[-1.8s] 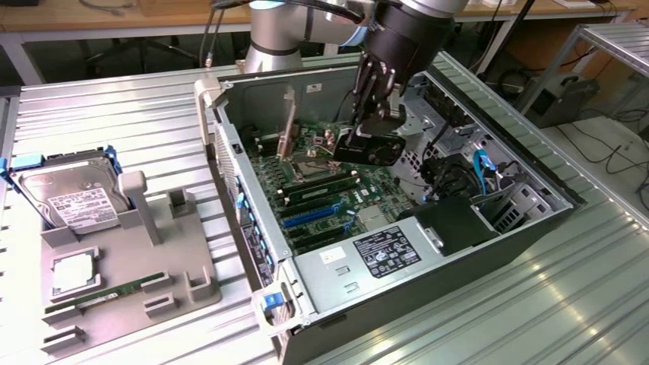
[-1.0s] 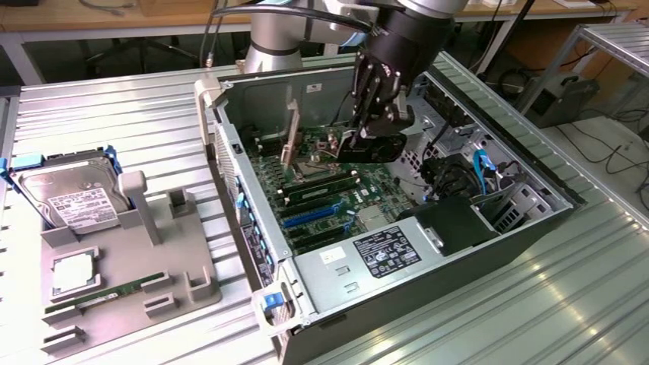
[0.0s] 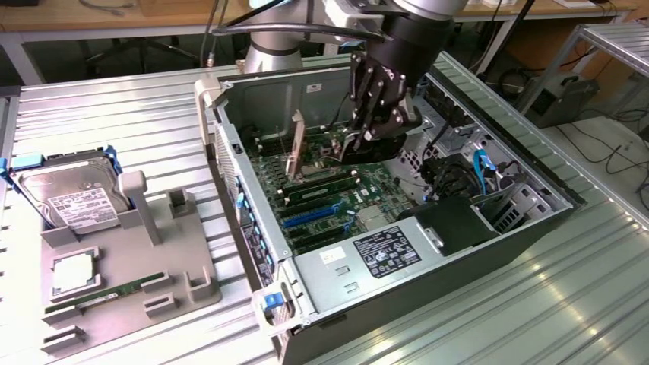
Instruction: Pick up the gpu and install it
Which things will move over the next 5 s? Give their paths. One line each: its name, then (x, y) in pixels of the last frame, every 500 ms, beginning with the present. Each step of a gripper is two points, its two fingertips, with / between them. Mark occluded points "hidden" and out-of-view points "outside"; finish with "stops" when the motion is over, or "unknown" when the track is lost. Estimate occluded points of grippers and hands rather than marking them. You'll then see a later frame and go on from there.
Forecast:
graphics card with black cooler: (344, 147) (340, 151) (335, 155) (330, 163) (327, 170) (325, 176) (321, 181) (318, 185) (315, 189) (314, 193) (312, 198)
gripper: (357, 138)/(362, 147) (353, 141)/(358, 149) (344, 147)/(349, 156) (338, 154)/(343, 163) (336, 160)/(341, 169) (334, 167)/(339, 176) (330, 171)/(335, 180) (325, 177)/(330, 186) (321, 183)/(326, 192) (320, 187)/(324, 196) (318, 192)/(323, 200)

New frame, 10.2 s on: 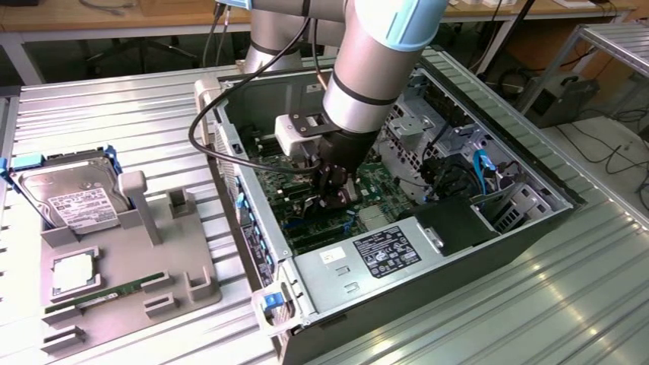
gripper: (314, 199)/(319, 208) (314, 199)/(319, 208) (313, 195)/(321, 211) (313, 194)/(321, 210) (315, 185)/(323, 201) (318, 187)/(321, 191) (319, 190)/(319, 190) (316, 192)/(316, 192) stops

